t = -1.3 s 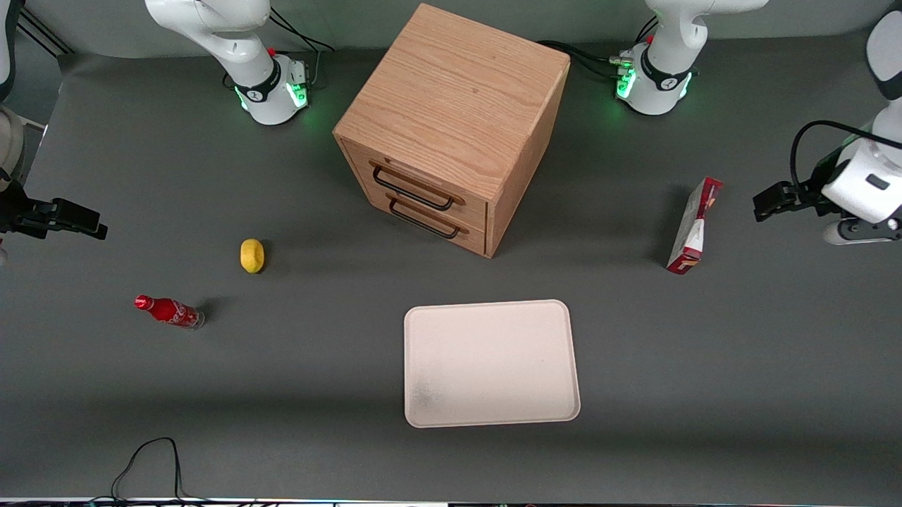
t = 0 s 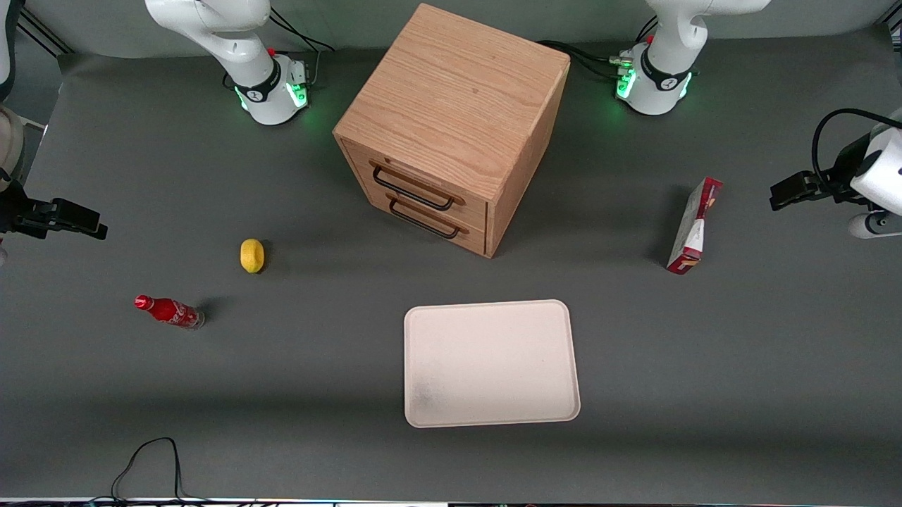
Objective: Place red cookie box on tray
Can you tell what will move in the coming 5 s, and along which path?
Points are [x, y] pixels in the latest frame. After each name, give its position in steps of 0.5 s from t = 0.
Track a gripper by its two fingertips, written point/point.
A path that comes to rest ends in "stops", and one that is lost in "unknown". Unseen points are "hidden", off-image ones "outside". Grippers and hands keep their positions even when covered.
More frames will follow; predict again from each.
red cookie box: [693, 227] [693, 227] [693, 227] [693, 227] [693, 227] [693, 227] [693, 227] [694, 227] [701, 225] [716, 219] [772, 193]
gripper: [774, 205]/[833, 198] [773, 187]/[833, 189] [815, 156]/[877, 171] [786, 162]/[841, 177] [720, 205]/[764, 220] [692, 217]/[731, 230] [684, 219]/[722, 232] [685, 221]/[717, 232] [698, 226]/[700, 227] [713, 223]/[715, 223] [788, 190]/[790, 191]

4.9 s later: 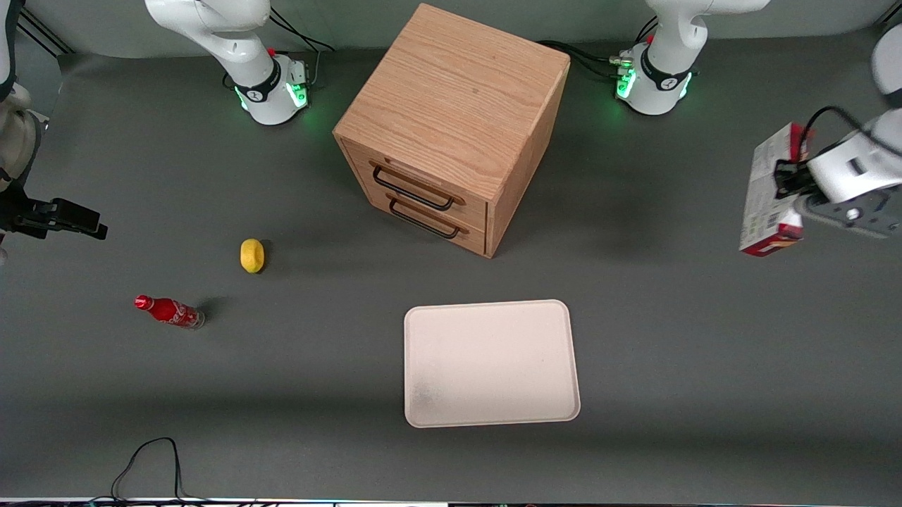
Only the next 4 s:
red cookie box: [775, 190] [750, 210] [674, 258] [569, 327] [560, 346] stops
gripper: [777, 195]/[779, 195] [806, 197]/[808, 197] [659, 266]/[661, 266] [567, 336]/[568, 336] [566, 352]/[568, 352] [559, 351]/[562, 351] [546, 355]/[579, 351] [579, 336]/[624, 332] [673, 262]/[724, 257]

